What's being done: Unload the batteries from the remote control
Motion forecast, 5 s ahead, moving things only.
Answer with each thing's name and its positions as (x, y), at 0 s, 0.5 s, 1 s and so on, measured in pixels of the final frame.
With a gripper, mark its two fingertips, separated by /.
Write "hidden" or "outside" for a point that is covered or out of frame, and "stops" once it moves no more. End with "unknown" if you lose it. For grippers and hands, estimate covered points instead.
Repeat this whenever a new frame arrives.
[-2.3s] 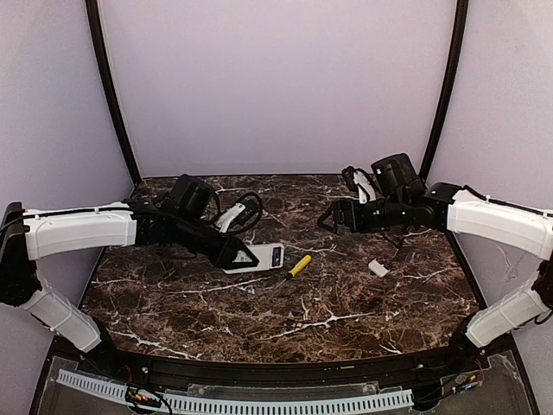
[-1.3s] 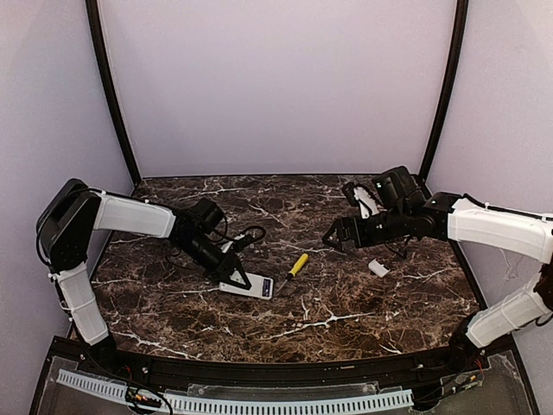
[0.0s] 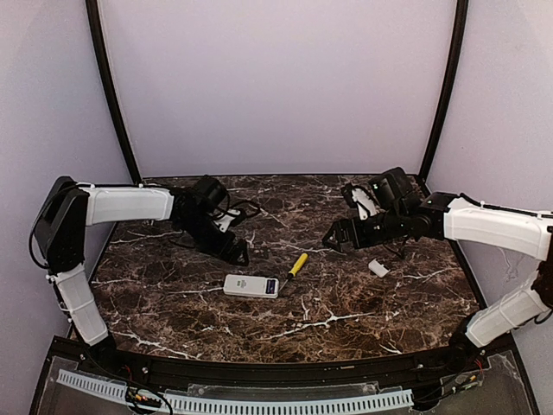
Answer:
yellow-handled screwdriver: (294, 271) (294, 271) (294, 271) (294, 271) (293, 271) (303, 271) (317, 270) (325, 270) (325, 270) (325, 266) (327, 264)
robot's left gripper: (223, 255)/(248, 264) (249, 255)/(273, 266) (279, 274)/(299, 284) (284, 282)/(300, 291) (285, 285)/(295, 292) (288, 288)/(289, 289) (298, 287)/(298, 287) (296, 279)/(296, 280) stops
robot's right gripper: (324, 242)/(351, 237) (331, 164)/(349, 190) (344, 140)/(344, 177) (345, 140)/(341, 178) (340, 141)/(335, 179) (337, 159)/(341, 193) (373, 186)/(391, 203) (353, 216)/(370, 212) (344, 241)/(345, 236) (331, 261)/(329, 254) (321, 267)/(320, 261)

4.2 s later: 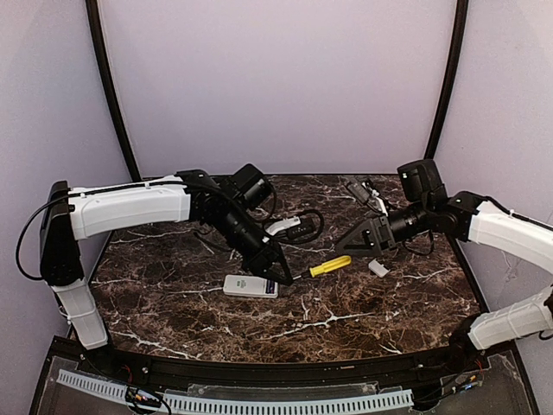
yellow-handled screwdriver: (323, 269) (327, 265) (327, 263) (325, 263) (325, 262) (324, 261) (327, 263) (332, 266) (339, 266) (343, 262) (344, 262)
robot's left gripper: (290, 282)/(290, 283) (293, 281)/(293, 282) (294, 279)/(294, 279) (293, 279)/(293, 279) (294, 276)/(294, 277) (294, 277)/(294, 277) (293, 276)/(293, 278) (269, 253)/(276, 280) (243, 254)/(246, 286) (250, 266)/(248, 293) (252, 277)/(250, 295)
robot's right gripper: (337, 251)/(337, 246) (326, 266)/(325, 259) (320, 266)/(319, 261) (319, 267)/(319, 263) (319, 271)/(319, 266) (318, 267)/(318, 263) (318, 266)/(318, 264) (323, 268)/(323, 266) (334, 268)/(335, 265) (339, 264)/(340, 261) (339, 263)/(340, 260)

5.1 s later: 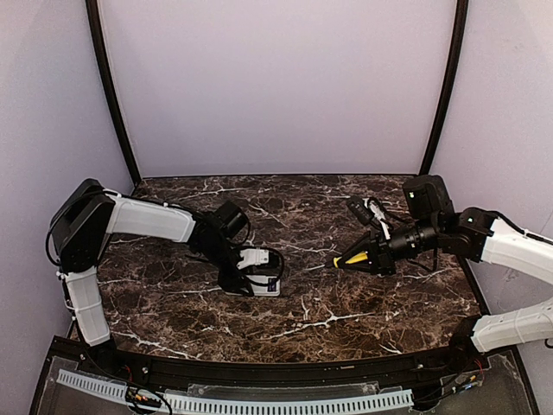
white remote control: (254, 285) (280, 304) (291, 307) (290, 308) (291, 307) (292, 307) (292, 307) (290, 300) (279, 270) (260, 235) (257, 255)
yellow-handled screwdriver: (344, 262) (350, 250) (353, 245) (350, 241) (350, 241) (349, 242) (349, 242) (351, 237) (358, 217) (365, 203) (355, 197)
purple battery: (274, 284) (301, 303) (313, 308) (313, 307) (313, 309) (313, 309) (313, 309) (311, 302) (300, 268) (280, 227) (280, 251)
robot's left gripper: (253, 278)/(252, 295) (279, 295)/(278, 314) (284, 292)/(285, 319) (278, 292)/(279, 321) (281, 292)/(280, 318) (289, 289)/(289, 319) (292, 297)/(289, 317) (291, 297)/(289, 316) (279, 270)/(280, 291) (252, 221)/(261, 243) (255, 240)/(258, 263)
robot's right gripper: (339, 263)/(340, 260) (347, 251)/(348, 248) (350, 244)/(351, 241) (345, 242)/(347, 240) (345, 243)/(347, 240) (344, 243)/(346, 240) (344, 243)/(346, 240) (345, 240)/(348, 238) (352, 216)/(355, 213) (359, 202)/(362, 200) (350, 197)/(353, 194)

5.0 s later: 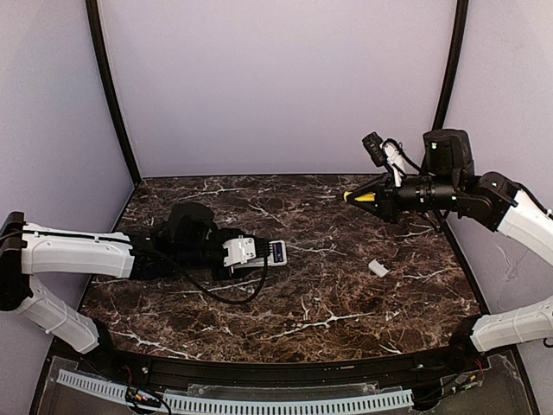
white remote control: (257, 255) (256, 263) (256, 266) (255, 265) (253, 265) (254, 265) (254, 265) (254, 265) (252, 268) (252, 272) (251, 278)
yellow-handled screwdriver: (355, 197) (332, 224) (317, 237) (307, 241) (300, 243) (298, 243) (296, 243) (295, 245) (293, 248) (291, 252) (289, 258)
purple battery: (280, 252) (278, 263) (279, 267) (277, 267) (276, 265) (276, 265) (276, 265) (275, 266) (275, 270) (273, 274) (271, 281)
robot's left gripper: (255, 242)/(258, 266) (254, 251)/(254, 275) (255, 254)/(254, 278) (255, 253)/(252, 278) (253, 251)/(251, 275) (253, 251)/(251, 275) (254, 252)/(252, 276) (254, 252)/(252, 276) (252, 255)/(250, 279) (251, 260)/(249, 284) (249, 265)/(247, 289)
robot's right gripper: (349, 198)/(351, 195) (326, 229)/(328, 224) (311, 243)/(312, 237) (302, 244)/(303, 238) (296, 247)/(298, 241) (294, 246)/(295, 240) (293, 247)/(294, 241) (293, 247)/(294, 241) (290, 251)/(292, 245) (289, 258)/(290, 252) (286, 265)/(287, 259)

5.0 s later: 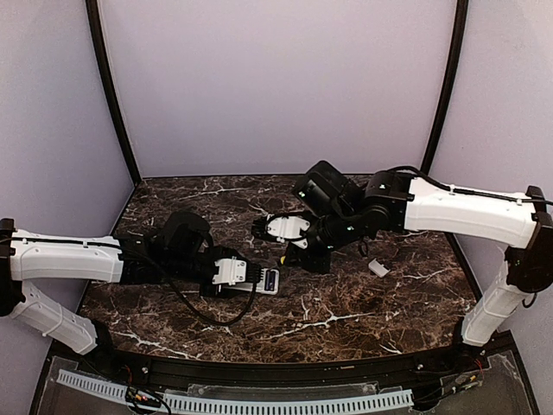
white remote control: (251, 278) (248, 278) (245, 278) (244, 273) (244, 258) (243, 254) (243, 253) (243, 250) (245, 242) (247, 233) (248, 229)
yellow-handled screwdriver: (289, 259) (286, 258) (283, 257) (281, 262) (281, 276) (283, 278) (286, 274) (297, 264) (318, 246) (327, 225) (313, 209)
purple battery: (271, 281) (269, 280) (266, 280) (268, 286) (276, 300) (294, 304) (313, 300) (328, 297) (339, 295) (347, 293) (352, 292)
robot's left gripper: (249, 265)/(247, 289) (247, 264)/(244, 288) (243, 263)/(241, 287) (241, 263)/(238, 287) (240, 244)/(241, 268) (241, 240)/(242, 264) (240, 240)/(242, 264) (240, 239)/(243, 262) (242, 235)/(247, 258) (236, 214)/(246, 236) (240, 217)/(250, 239)
robot's right gripper: (286, 265)/(287, 259) (283, 266)/(284, 260) (280, 263)/(281, 258) (278, 263)/(279, 258) (277, 280)/(277, 275) (282, 284)/(282, 280) (282, 282)/(282, 277) (291, 272)/(292, 267) (312, 256)/(314, 250) (324, 228)/(328, 224) (312, 210)/(316, 207)

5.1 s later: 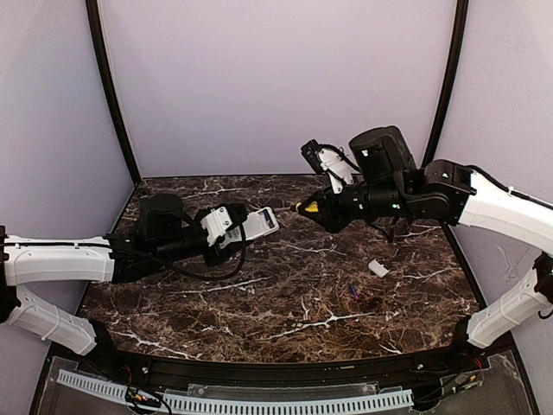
white remote control: (249, 229) (247, 242) (247, 249) (246, 252) (245, 253) (242, 259) (240, 263) (239, 270) (242, 268) stops
yellow-handled screwdriver: (308, 207) (298, 217) (289, 224) (285, 228) (281, 230) (274, 235) (271, 239) (279, 244) (292, 238) (301, 234) (302, 239)
robot's left gripper: (241, 218)/(251, 241) (238, 231)/(247, 253) (239, 243)/(247, 264) (239, 241)/(248, 262) (238, 244)/(247, 265) (236, 249)/(244, 270) (235, 252)/(243, 273) (234, 258)/(241, 280) (238, 256)/(243, 279) (241, 255)/(244, 280) (244, 253)/(244, 278)
robot's right gripper: (300, 209)/(304, 206) (293, 220)/(298, 217) (281, 231)/(286, 228) (281, 231)/(286, 229) (278, 233)/(284, 231) (273, 240)/(278, 238) (270, 244)/(275, 242) (273, 250)/(277, 247) (283, 246)/(287, 244) (295, 234)/(298, 229) (299, 245)/(300, 239)

